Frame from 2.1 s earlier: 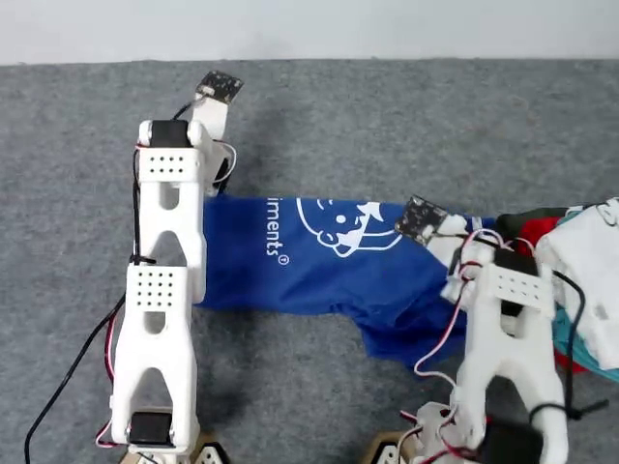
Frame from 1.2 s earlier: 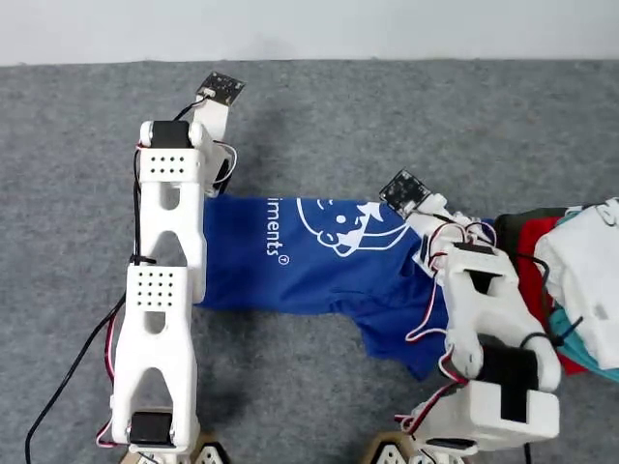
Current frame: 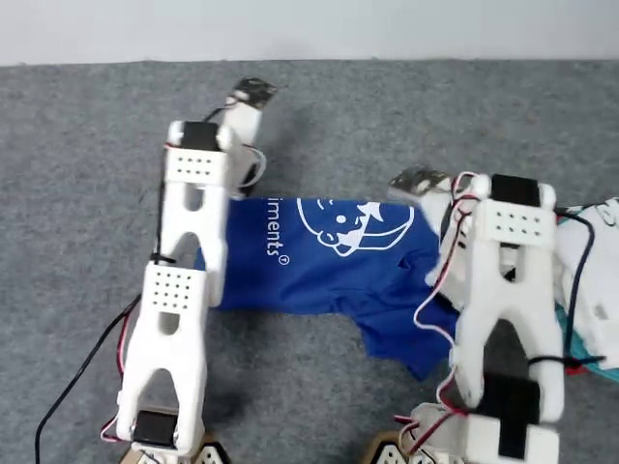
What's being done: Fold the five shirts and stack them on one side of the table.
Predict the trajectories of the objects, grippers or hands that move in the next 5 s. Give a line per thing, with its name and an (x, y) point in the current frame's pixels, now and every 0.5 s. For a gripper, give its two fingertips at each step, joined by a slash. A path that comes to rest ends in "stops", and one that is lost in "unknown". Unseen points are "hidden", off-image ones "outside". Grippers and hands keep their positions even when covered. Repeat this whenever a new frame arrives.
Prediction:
blue printed T-shirt: (354, 268) (354, 268) (354, 268) (352, 264) (348, 258) (345, 254) stops
left gripper: (228, 207)/(219, 204) (244, 203)/(235, 200) (251, 202)/(242, 198) (251, 202)/(242, 198) (251, 202)/(242, 198) (253, 206)/(244, 202) (247, 205)/(236, 201) (232, 200)/(222, 197) (225, 206)/(212, 203) (217, 211)/(202, 209) (210, 217)/(192, 216)
right gripper: (455, 304)/(470, 289) (440, 334)/(449, 313) (435, 338)/(439, 323) (441, 309)/(446, 299) (437, 269)/(443, 261) (434, 247)/(442, 241) (421, 246)/(432, 240) (399, 251)/(412, 246) (403, 247)/(416, 241) (408, 242)/(420, 237) (412, 237)/(425, 232)

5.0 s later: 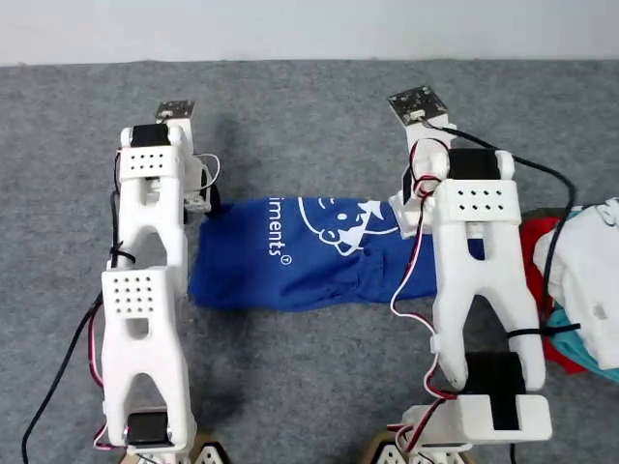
blue printed T-shirt: (344, 252) (344, 252) (344, 252) (344, 252) (320, 249) (297, 246) (328, 249) (353, 249) (367, 247) (372, 253) (370, 259)
left gripper: (210, 217)/(192, 216) (214, 232)/(189, 230) (218, 247)/(186, 244) (220, 258)/(198, 255) (191, 247)/(182, 246) (190, 231)/(181, 230) (284, 232)/(276, 229) (362, 238)/(355, 233) (409, 253)/(402, 247) (412, 264)/(403, 257) (351, 215)/(332, 211)
right gripper: (412, 237)/(425, 232) (412, 239)/(425, 234) (412, 242)/(425, 237) (412, 242)/(425, 238) (412, 244)/(425, 239) (425, 245)/(438, 240) (457, 247)/(471, 244) (479, 250)/(493, 247) (486, 254)/(500, 252) (486, 256)/(501, 254) (459, 256)/(476, 252)

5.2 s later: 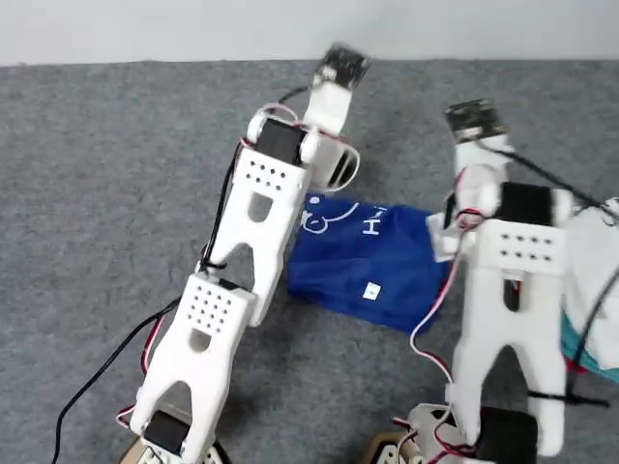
blue printed T-shirt: (369, 262) (363, 261) (358, 259) (355, 253) (389, 248) (478, 249) (566, 251) (606, 254) (612, 259) (615, 262) (615, 264)
left gripper: (327, 195)/(304, 193) (309, 212)/(293, 208) (298, 222)/(287, 217) (306, 211)/(294, 207) (318, 195)/(304, 191) (314, 196)/(301, 193) (311, 198)/(299, 195) (303, 202)/(291, 199) (292, 208)/(279, 205) (268, 253)/(256, 249) (237, 324)/(224, 321)
right gripper: (449, 256)/(466, 251) (416, 263)/(438, 257) (398, 266)/(417, 260) (403, 256)/(412, 253) (434, 256)/(443, 254) (507, 280)/(516, 281) (580, 304)/(588, 308) (590, 311)/(601, 317) (557, 307)/(574, 314) (510, 330)/(526, 333) (452, 370)/(464, 367)

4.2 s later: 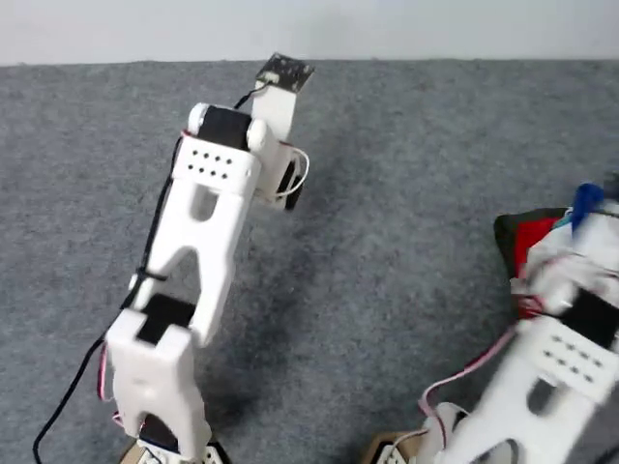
left gripper: (287, 211)/(275, 207) (256, 282)/(243, 278) (224, 353)/(212, 349) (225, 375)/(215, 370) (227, 380)/(217, 375) (229, 386)/(219, 381) stops
right gripper: (545, 305)/(563, 313) (487, 346)/(501, 347) (428, 387)/(439, 380) (428, 387)/(439, 380) (426, 392)/(436, 386) stops

